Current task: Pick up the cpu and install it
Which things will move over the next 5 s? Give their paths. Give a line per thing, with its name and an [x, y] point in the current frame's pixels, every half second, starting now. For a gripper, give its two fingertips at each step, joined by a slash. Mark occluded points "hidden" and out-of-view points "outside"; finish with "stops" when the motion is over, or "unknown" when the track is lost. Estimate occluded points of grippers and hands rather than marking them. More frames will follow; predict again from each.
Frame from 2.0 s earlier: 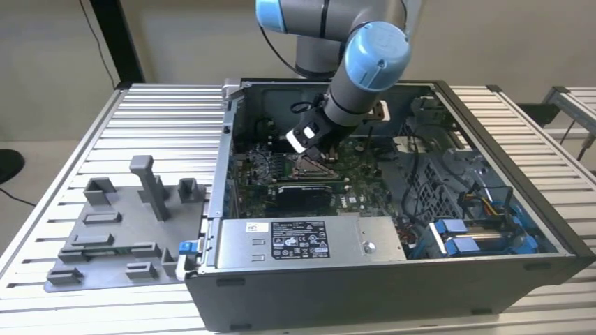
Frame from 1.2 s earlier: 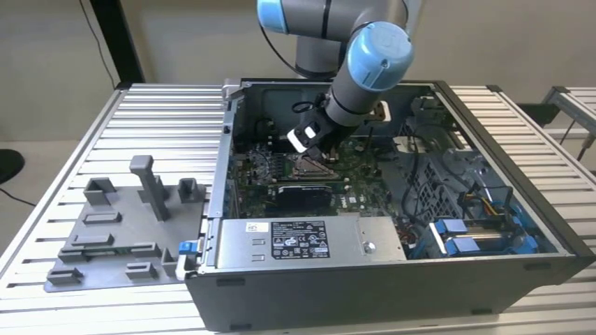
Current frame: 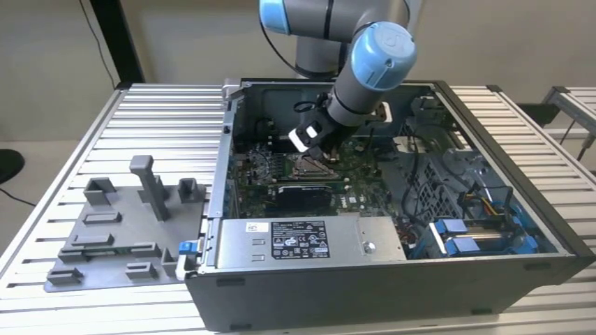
gripper: [315, 152]/[315, 152] [314, 147]/[314, 147] [306, 143]/[306, 143] [296, 143]/[296, 143] [292, 144]/[292, 144] [291, 146]/[291, 146] stops

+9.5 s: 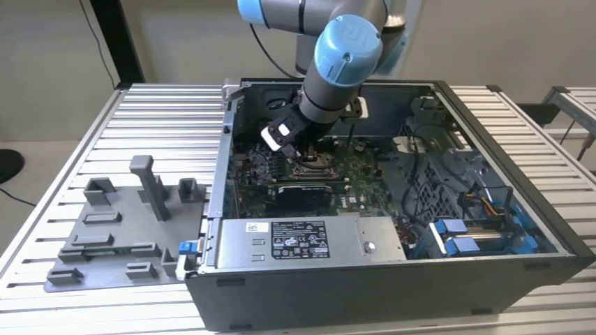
gripper: [296, 149]/[296, 149] [296, 149]/[296, 149] [298, 149]/[298, 149] [300, 150]/[300, 150] [301, 150]/[301, 150] [302, 151]/[302, 151] [303, 151]/[303, 151] stops

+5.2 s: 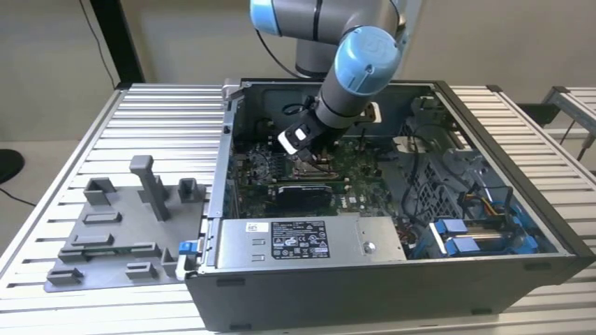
gripper: [308, 151]/[308, 151] [308, 149]/[308, 149] [302, 143]/[302, 143] [295, 139]/[295, 139] [294, 142]/[294, 142] [294, 144]/[294, 144] [294, 146]/[294, 146] [295, 148]/[295, 148] [297, 149]/[297, 149] stops

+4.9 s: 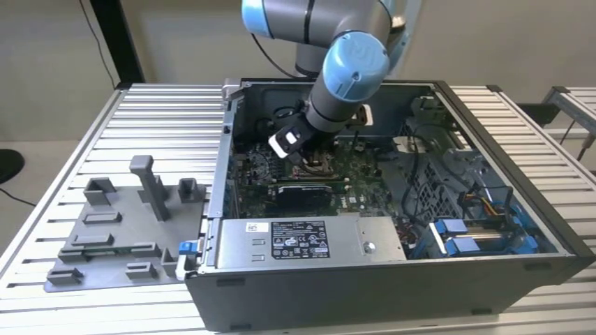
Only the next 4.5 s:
gripper: [301, 152]/[301, 152] [302, 152]/[302, 152] [302, 150]/[302, 150] [298, 145]/[298, 145] [293, 145]/[293, 145] [293, 146]/[293, 146] [292, 147]/[292, 147] [288, 148]/[288, 148] stops

